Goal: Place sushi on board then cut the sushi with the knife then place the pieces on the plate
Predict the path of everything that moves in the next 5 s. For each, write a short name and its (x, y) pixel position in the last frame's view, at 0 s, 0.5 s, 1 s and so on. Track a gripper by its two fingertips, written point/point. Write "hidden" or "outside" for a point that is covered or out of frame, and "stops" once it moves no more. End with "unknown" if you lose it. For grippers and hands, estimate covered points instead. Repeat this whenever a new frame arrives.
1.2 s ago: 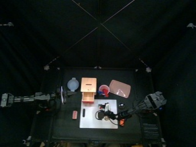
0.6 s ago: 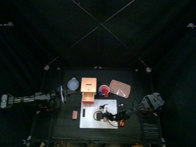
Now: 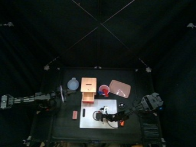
dark green sushi roll: hidden hidden hidden hidden (101, 106) (101, 108) (100, 109) (100, 110) (99, 110) (98, 115) (100, 119)
robot's right gripper: (99, 118)/(100, 111) (97, 116)/(98, 109) (97, 115)/(99, 108) (98, 109)/(99, 104) (99, 112)/(99, 107) (99, 117)/(99, 111) (100, 115)/(101, 108) (98, 109)/(101, 103) (97, 110)/(100, 104) (97, 118)/(98, 112) (99, 118)/(99, 111)

